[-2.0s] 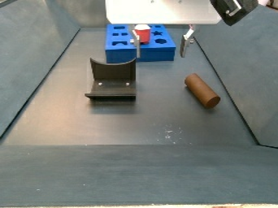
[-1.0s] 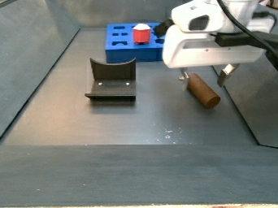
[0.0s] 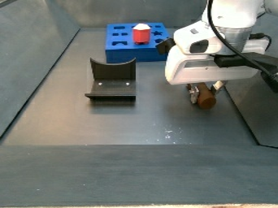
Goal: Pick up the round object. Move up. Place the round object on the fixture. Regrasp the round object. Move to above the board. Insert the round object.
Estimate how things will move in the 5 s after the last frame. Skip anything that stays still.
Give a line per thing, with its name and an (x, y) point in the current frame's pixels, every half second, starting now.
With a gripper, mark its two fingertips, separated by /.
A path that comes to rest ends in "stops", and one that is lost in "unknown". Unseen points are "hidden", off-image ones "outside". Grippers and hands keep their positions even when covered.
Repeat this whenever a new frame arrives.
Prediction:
brown cylinder: (201, 91) (203, 87) (204, 83) (206, 79) (211, 65) (215, 50) (218, 32) (204, 32) (184, 38) (165, 34) (148, 26)
gripper: (196, 101)/(209, 99) (198, 101)/(212, 99) (197, 100)/(210, 98) (201, 88)/(215, 86) (204, 76)/(219, 74) (209, 58)/(225, 56) (216, 37)/(233, 36) (192, 42)/(208, 43) (172, 47)/(188, 48) (154, 50)/(170, 51) (137, 35)/(154, 37)

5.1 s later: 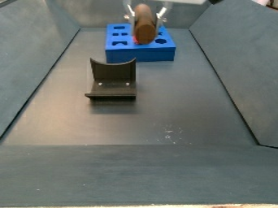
brown cylinder: (144, 24) (131, 22) (118, 19) (111, 25) (112, 47) (113, 63) hidden (111, 73) stops
gripper: (134, 33)/(151, 34) (119, 28)/(138, 29) (107, 27)/(125, 27) (102, 30)/(119, 29) (104, 59)/(120, 59) (105, 80)/(119, 79) (95, 81)/(126, 80) (90, 62)/(124, 62) (87, 42)/(124, 41) (89, 9)/(126, 7) (91, 6)/(127, 3)

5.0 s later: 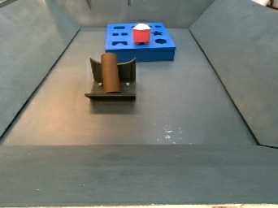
gripper: (91, 6)/(127, 3) (91, 7)/(127, 4) (92, 9)/(128, 5) (91, 10)/(128, 5) (91, 10)/(128, 6) (90, 8)/(128, 6) (90, 7)/(129, 5) (90, 6)/(129, 4) (90, 6)/(130, 4) (96, 35)/(132, 32) (99, 58)/(132, 55)

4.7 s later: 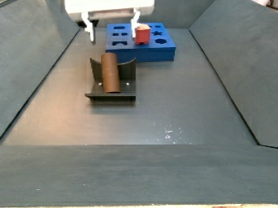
brown cylinder: (111, 73) (111, 73) (111, 73) (110, 63) (110, 53) (109, 38) (107, 19) (106, 0) hidden hidden hidden
gripper: (98, 45)/(132, 42) (99, 64)/(131, 62) (99, 71)/(130, 68) (106, 68)/(121, 67) (104, 53)/(120, 51) (101, 31)/(119, 28) (97, 3)/(118, 0) outside outside outside outside

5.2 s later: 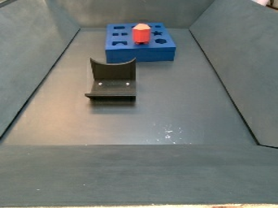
brown cylinder: hidden hidden hidden hidden hidden hidden (144, 4) (142, 12) (140, 17) (140, 18) (141, 21)
gripper: outside outside outside outside outside outside outside (135, 9)/(146, 9) (135, 14)/(145, 14) (132, 14)/(142, 14) (134, 16)/(145, 16)

